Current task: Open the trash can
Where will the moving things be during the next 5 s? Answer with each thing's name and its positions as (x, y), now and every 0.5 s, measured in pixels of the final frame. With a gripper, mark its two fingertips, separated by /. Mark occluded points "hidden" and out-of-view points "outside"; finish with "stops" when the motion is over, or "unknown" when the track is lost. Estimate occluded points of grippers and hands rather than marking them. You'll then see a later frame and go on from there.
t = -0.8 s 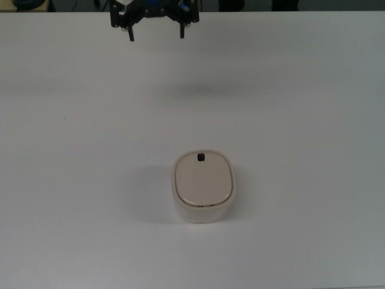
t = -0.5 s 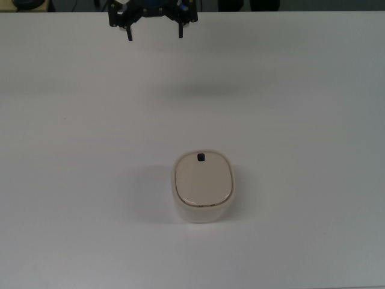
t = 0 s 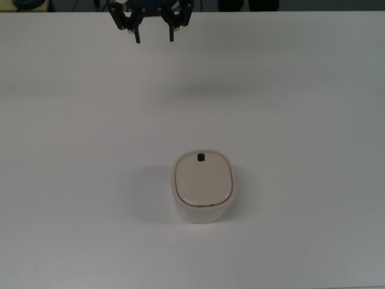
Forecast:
gripper: (141, 40)/(171, 39) (152, 41)/(156, 41) (155, 45)/(155, 45) (174, 103)/(174, 103) (192, 135)/(193, 134) (200, 154)/(200, 154) (204, 164)/(205, 164) (206, 164)/(206, 164) (207, 128)/(208, 128) (168, 54)/(169, 54) (140, 31)/(142, 31)

